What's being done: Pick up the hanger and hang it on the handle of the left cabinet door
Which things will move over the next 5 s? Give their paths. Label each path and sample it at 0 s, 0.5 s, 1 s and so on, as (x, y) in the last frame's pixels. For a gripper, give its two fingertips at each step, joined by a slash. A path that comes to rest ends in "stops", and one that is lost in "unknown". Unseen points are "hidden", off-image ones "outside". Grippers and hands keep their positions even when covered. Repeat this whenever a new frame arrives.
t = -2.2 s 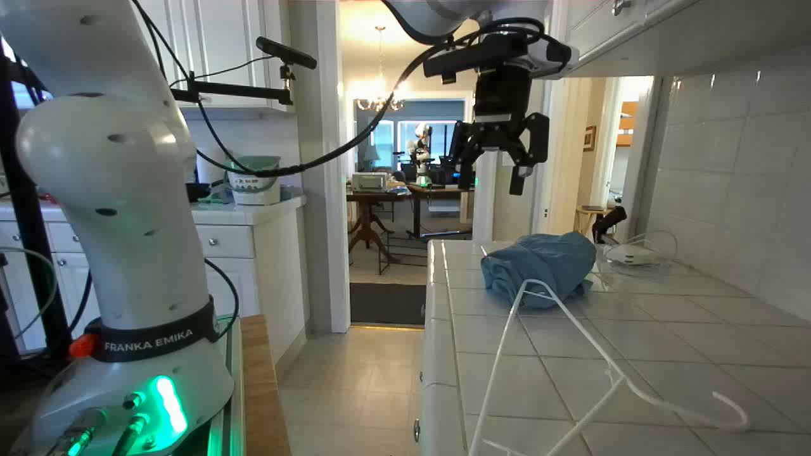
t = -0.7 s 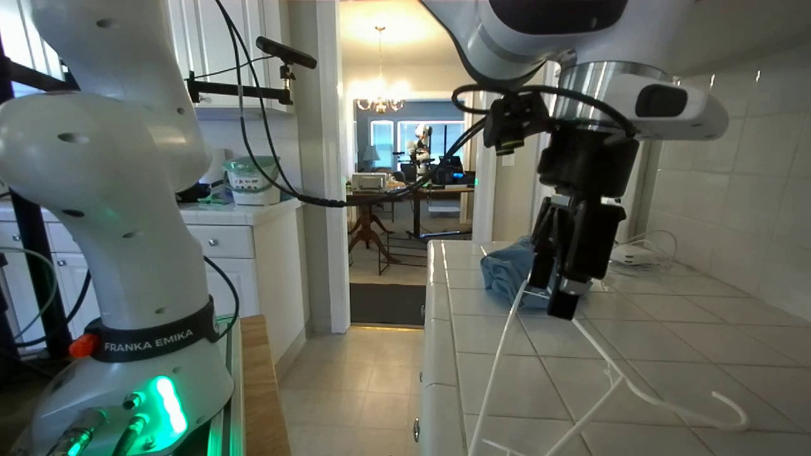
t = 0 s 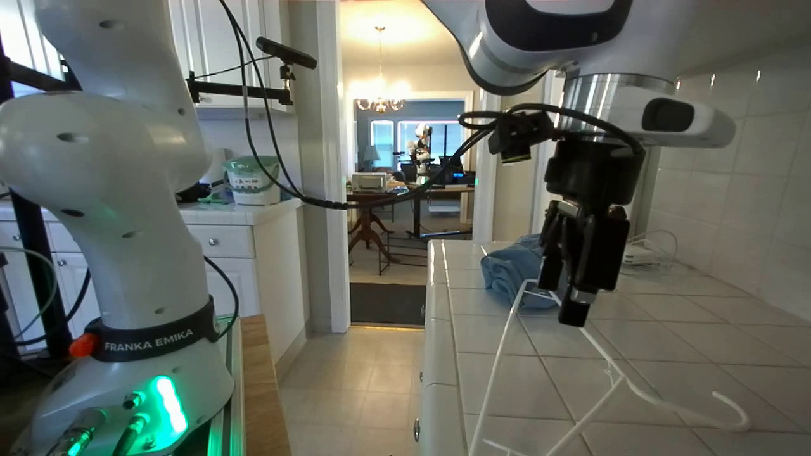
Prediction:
gripper: (571, 323)/(548, 292) (596, 340)/(549, 293) (635, 390)/(561, 341) (640, 414)/(562, 363) (622, 397)/(563, 359) (603, 395)/(582, 382) (619, 401)/(579, 377) (634, 404)/(573, 371) (613, 415)/(586, 399) (615, 421)/(590, 405) (608, 417)/(600, 412)

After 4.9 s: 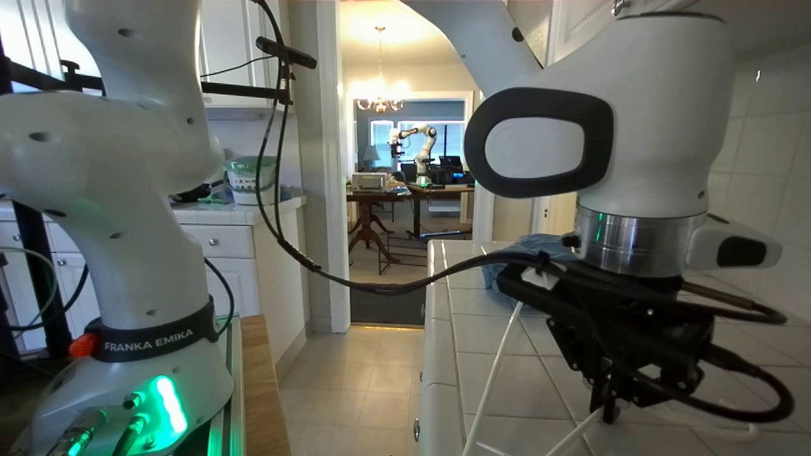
white plastic hanger: (578, 388) (597, 359) (589, 299) (578, 231) (577, 175) (570, 158) (563, 141) (564, 121) (565, 110) (565, 99) (573, 88)
gripper: (608, 417)/(600, 412) (638, 387)/(629, 383) (625, 315)/(617, 313) (612, 225)/(605, 226) (615, 163)/(609, 167) (619, 148)/(613, 152) (587, 131)/(583, 135) (583, 107)/(579, 111) (585, 96)/(582, 100) (584, 83)/(581, 88) (593, 71)/(590, 75)

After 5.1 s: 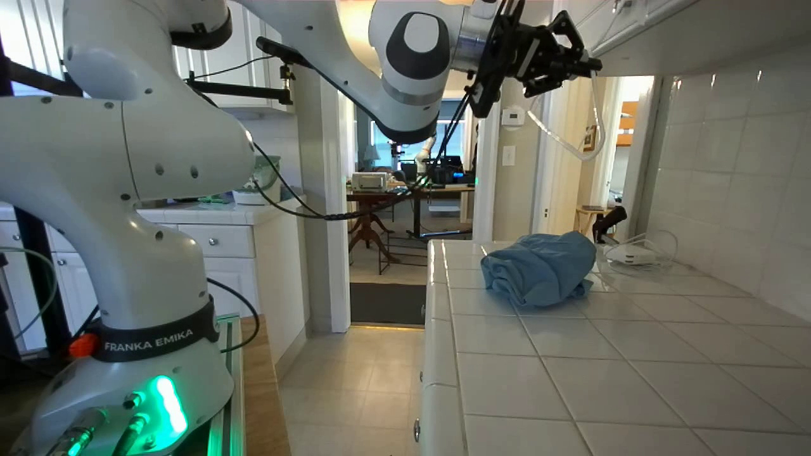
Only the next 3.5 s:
white plastic hanger: (574, 86) (579, 86) (583, 93) (601, 97) (643, 94) (614, 101) stops
gripper: (595, 69)/(592, 74) (599, 70)/(596, 75) (597, 81)/(594, 86) (604, 82)/(598, 91) (611, 66)/(588, 101) (605, 92)/(562, 131) (572, 120)/(523, 140) (544, 106)/(497, 116)

